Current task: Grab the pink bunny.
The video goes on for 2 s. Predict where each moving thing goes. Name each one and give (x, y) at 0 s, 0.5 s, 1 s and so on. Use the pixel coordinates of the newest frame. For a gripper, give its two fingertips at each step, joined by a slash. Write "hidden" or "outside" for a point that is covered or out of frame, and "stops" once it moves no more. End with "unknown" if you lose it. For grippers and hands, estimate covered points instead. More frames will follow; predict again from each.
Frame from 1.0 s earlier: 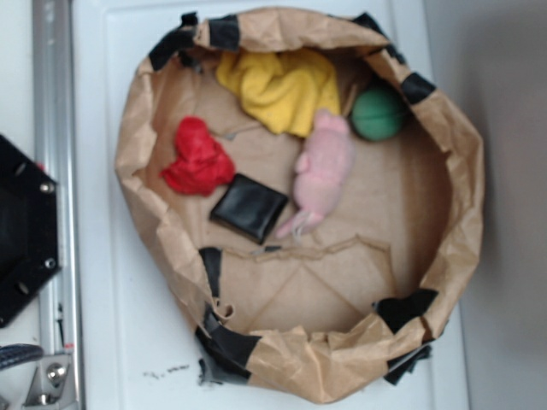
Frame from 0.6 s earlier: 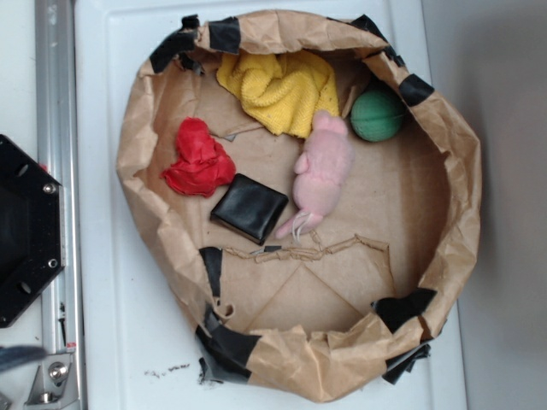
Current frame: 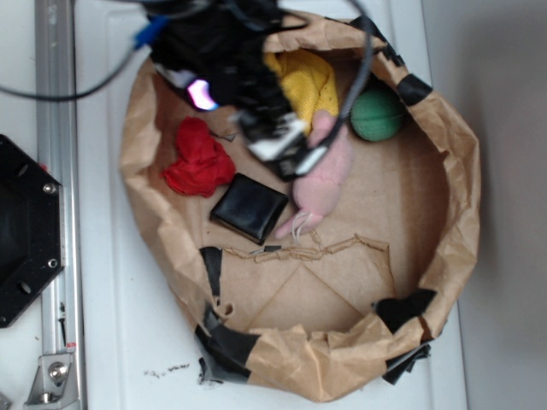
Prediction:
pink plush bunny: (321, 173) (320, 174) (316, 179) (311, 184) (306, 190)
black robot gripper: (205, 102)/(267, 147) (276, 140)/(343, 182) (288, 146)/(341, 186) (301, 152)/(339, 190) (313, 159)/(337, 195)

